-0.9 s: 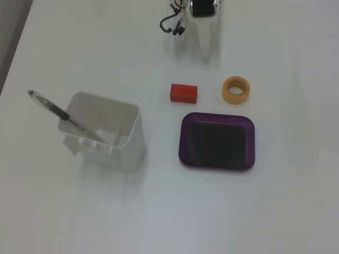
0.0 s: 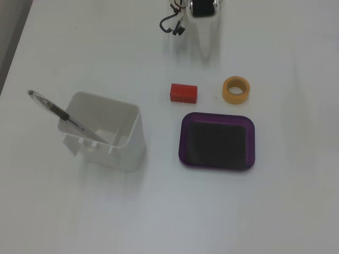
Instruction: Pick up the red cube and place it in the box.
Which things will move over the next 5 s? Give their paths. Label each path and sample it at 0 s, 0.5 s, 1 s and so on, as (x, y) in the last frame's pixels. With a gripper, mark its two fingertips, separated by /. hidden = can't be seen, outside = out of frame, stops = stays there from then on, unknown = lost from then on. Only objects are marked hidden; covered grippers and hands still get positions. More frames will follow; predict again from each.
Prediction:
red cube: (184, 93) (184, 93) (184, 93) (184, 93) (184, 90) (187, 74) (220, 71) (209, 115) (204, 131) (203, 136) (204, 136)
white gripper: (206, 58)/(206, 55) (189, 38)/(190, 33) (190, 74)/(191, 63) (186, 101)/(186, 83) (186, 99)/(187, 84) (191, 86)/(191, 72) (227, 83)/(225, 69) (213, 128)/(212, 113) (206, 143)/(207, 128) (207, 137)/(207, 120) outside

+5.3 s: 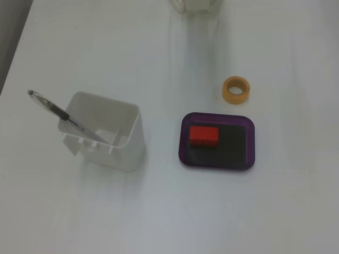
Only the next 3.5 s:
white gripper: outside (181, 28)/(183, 20) (185, 51)/(186, 47) (187, 56)/(187, 53) stops

